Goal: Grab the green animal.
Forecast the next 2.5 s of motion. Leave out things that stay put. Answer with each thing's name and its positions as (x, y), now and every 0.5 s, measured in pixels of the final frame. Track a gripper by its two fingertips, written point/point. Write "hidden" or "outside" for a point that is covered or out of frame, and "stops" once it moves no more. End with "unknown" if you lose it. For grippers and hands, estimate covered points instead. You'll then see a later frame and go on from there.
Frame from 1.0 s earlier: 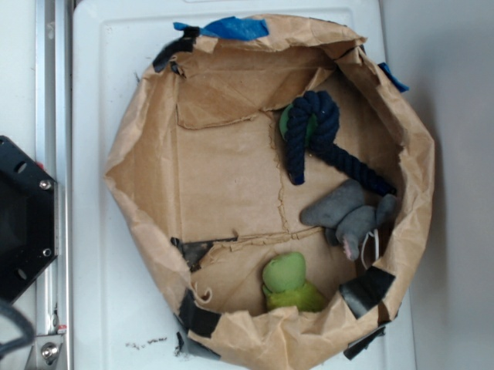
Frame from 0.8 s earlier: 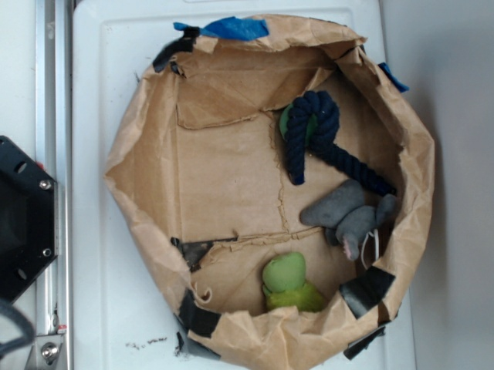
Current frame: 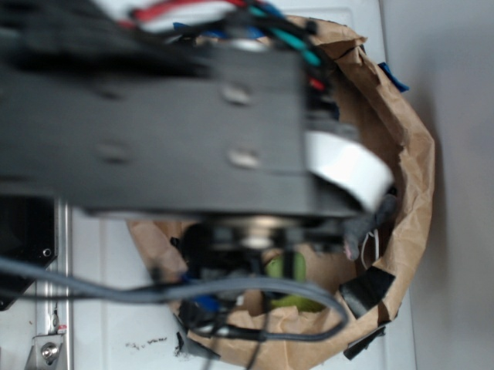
green plush animal: (291, 287) (291, 287) (291, 287) (296, 317) (305, 328) hidden
dark blue rope: (326, 142) (326, 142) (326, 142) (319, 143) (316, 144) (314, 147)
robot's right gripper: (237, 182)/(218, 279) (300, 198)/(246, 264) (278, 214)/(230, 267) (311, 281)/(258, 330) (312, 314)/(256, 354) (304, 327)/(259, 356)

